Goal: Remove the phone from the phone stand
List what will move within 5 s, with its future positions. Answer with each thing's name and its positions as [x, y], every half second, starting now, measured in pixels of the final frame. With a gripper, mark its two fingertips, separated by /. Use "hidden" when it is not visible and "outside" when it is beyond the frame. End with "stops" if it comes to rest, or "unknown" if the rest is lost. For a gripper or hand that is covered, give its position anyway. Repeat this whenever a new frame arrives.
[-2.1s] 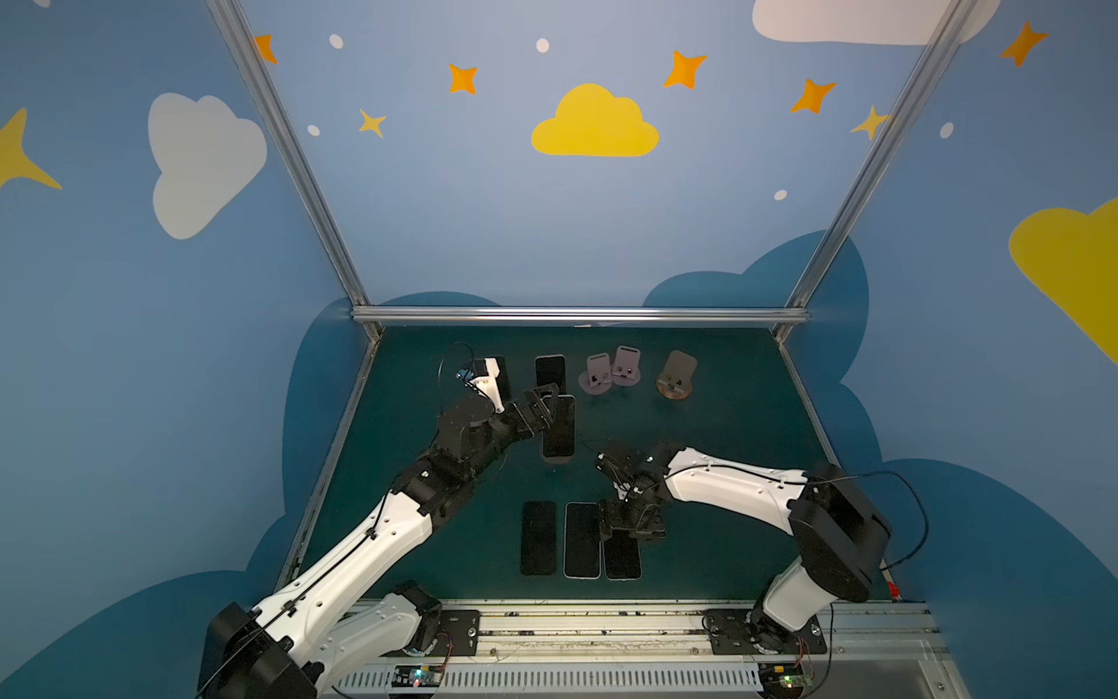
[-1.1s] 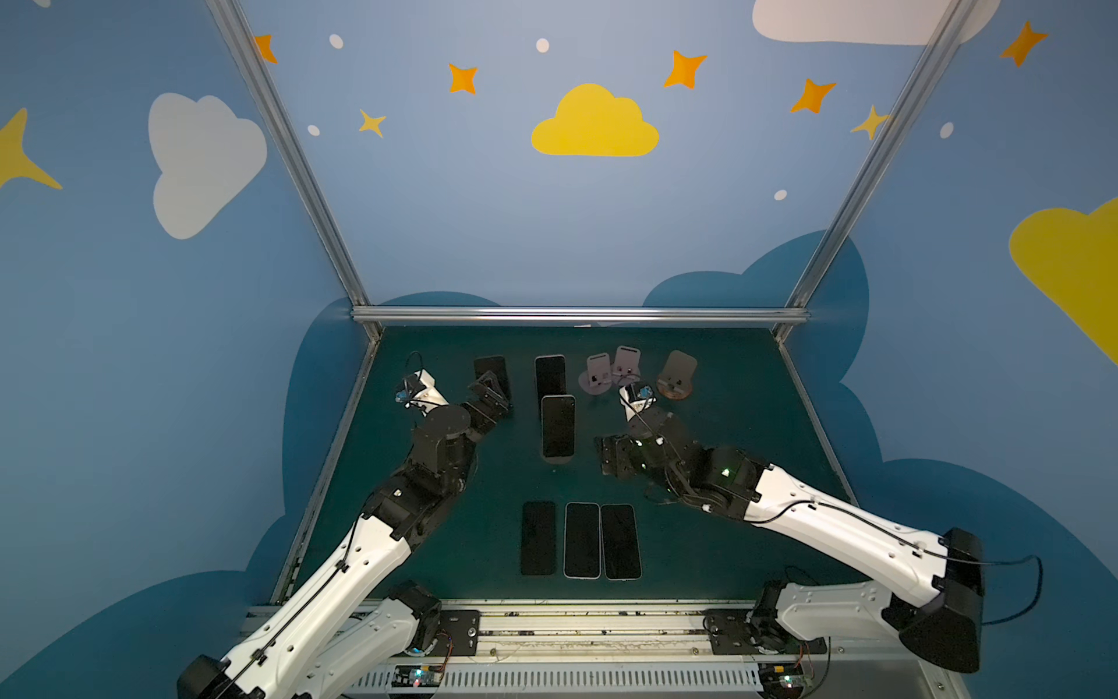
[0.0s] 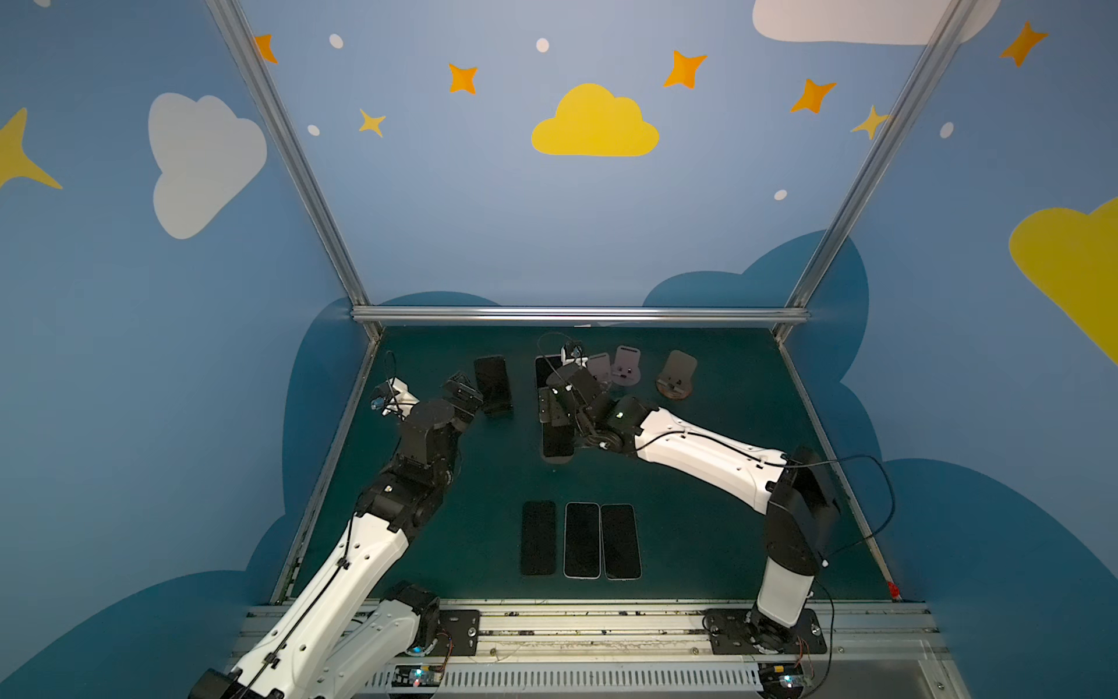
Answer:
left gripper: [454, 377]/[482, 397] [454, 376]/[482, 395] [455, 376]/[483, 395] [456, 376]/[484, 395] [457, 376]/[485, 395] [458, 376]/[486, 395] [461, 374]/[488, 394] [465, 370]/[491, 391] [469, 366]/[494, 388] [481, 368]/[503, 391] [494, 373]/[513, 398]

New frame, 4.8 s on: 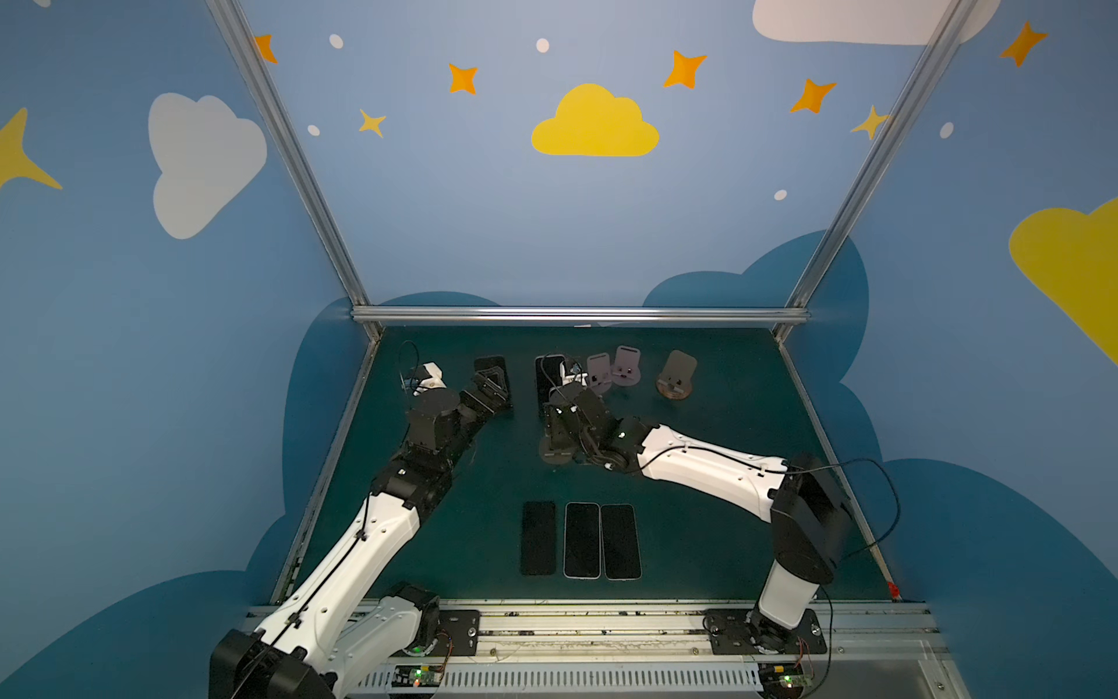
black phone with silver edge: [561, 418] [575, 418] [623, 456] [671, 495] [680, 527] [677, 539] [669, 543] stops
left gripper: [489, 372]/[508, 397] [501, 374]/[519, 400] [528, 387]/[543, 415] [554, 400]/[568, 430] [568, 409]/[579, 439] stops
right gripper: [545, 425]/[580, 426] [559, 425]/[594, 426] [606, 462]/[642, 463] [653, 500]/[690, 500] [661, 525]/[699, 525] [656, 531]/[697, 529] [646, 531]/[688, 528] stops

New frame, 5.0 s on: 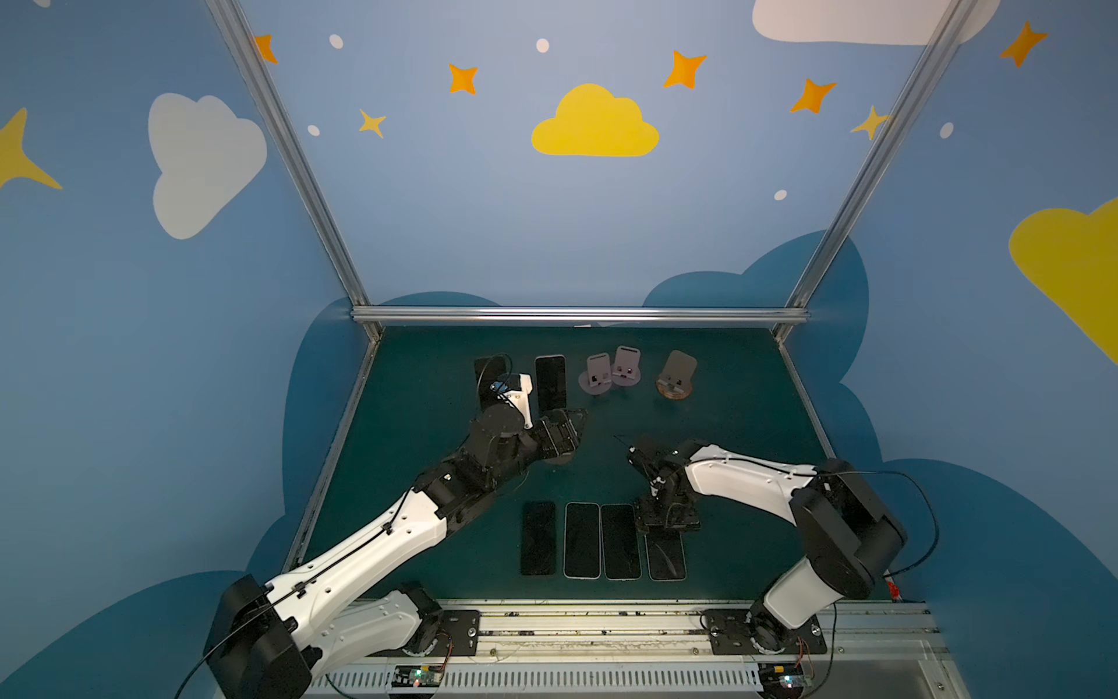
grey round-base phone stand: [557, 444] [557, 444] [557, 444] [557, 444] [557, 444] [557, 444] [557, 444] [580, 428] [612, 406] [621, 406] [622, 409]
left gripper: [575, 411]/[583, 440] [575, 411]/[583, 440] [575, 411]/[583, 440] [570, 411]/[578, 440] [528, 396]/[544, 424] [493, 381]/[514, 407] [490, 379]/[511, 405] [490, 380]/[511, 405] [492, 381]/[513, 405] [497, 381]/[517, 405] [504, 383]/[522, 405]
right gripper: [641, 526]/[685, 524] [641, 524]/[685, 523] [638, 521]/[688, 521] [641, 491]/[686, 497] [588, 450]/[623, 456] [542, 435]/[571, 437] [546, 439]/[568, 438] [572, 423]/[591, 422] [603, 401]/[622, 401] [611, 393]/[636, 395] [615, 393]/[645, 400]

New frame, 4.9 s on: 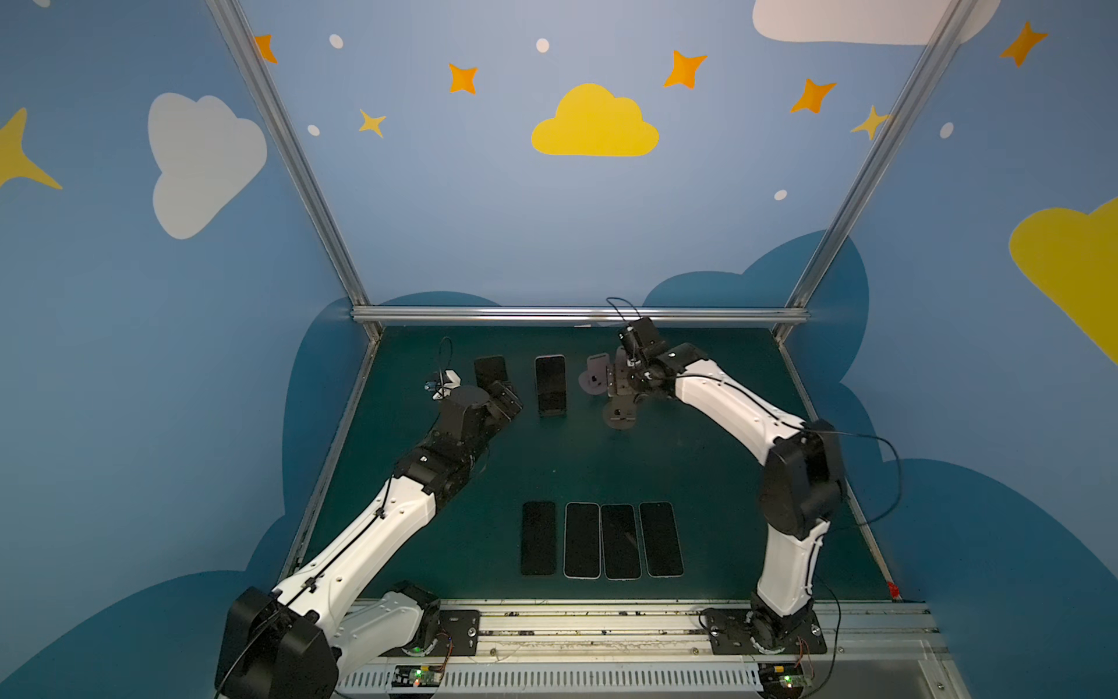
left gripper: [503, 381]/[521, 405] [507, 390]/[526, 402] [499, 395]/[524, 398] [484, 393]/[518, 393] [487, 386]/[522, 386] [484, 383]/[519, 383] [482, 380]/[516, 380] [479, 379]/[515, 379] [477, 379]/[514, 379] [480, 382]/[516, 382] [482, 386]/[519, 388]
right gripper: [611, 386]/[643, 390] [632, 422]/[652, 442] [649, 440]/[662, 469] [662, 442]/[669, 472] stops

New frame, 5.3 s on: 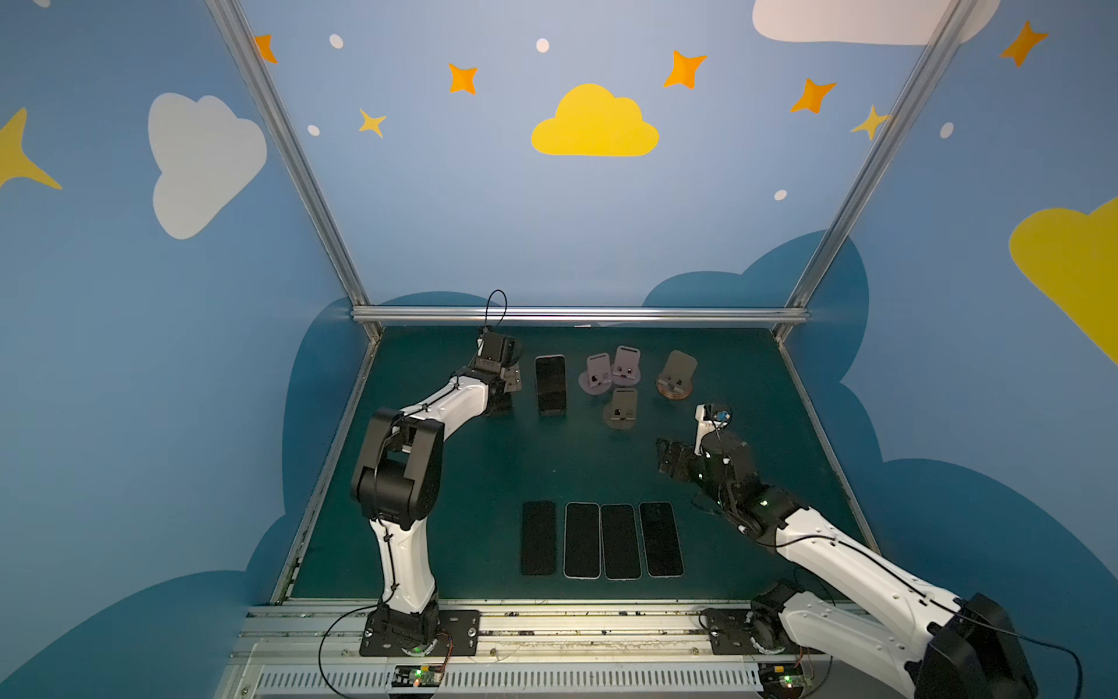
black phone: [493, 384] [493, 384] [493, 384] [489, 386] [485, 419] [488, 484] [491, 523] [498, 531] stops
left gripper: [482, 386]/[519, 388] [479, 384]/[515, 386] [477, 384]/[512, 384] [472, 388]/[506, 388] [468, 420]/[503, 421] [472, 482]/[507, 482] [475, 515]/[512, 515] [482, 519]/[521, 519] stops

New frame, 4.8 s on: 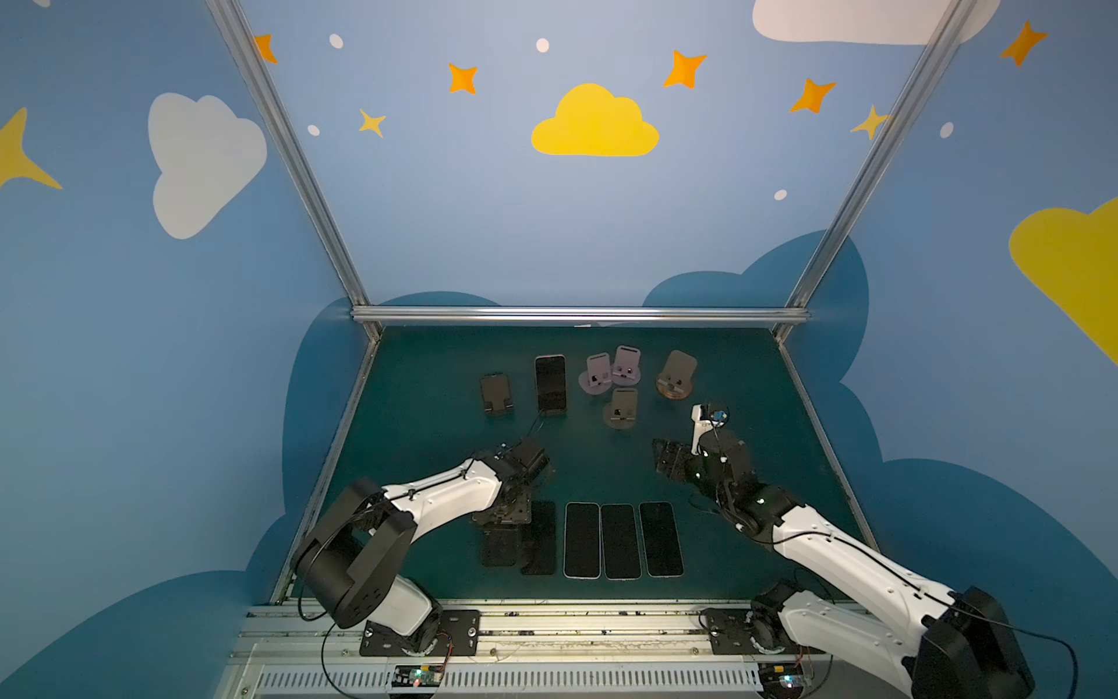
left gripper: [482, 521]/[528, 521] [481, 521]/[528, 521] [486, 524]/[531, 524] [491, 526]/[533, 525] [492, 535]/[527, 529] [494, 544]/[525, 534] [504, 536]/[533, 527] [525, 455]/[555, 451] [548, 384]/[580, 384] [557, 375]/[591, 376] [547, 374]/[582, 376]

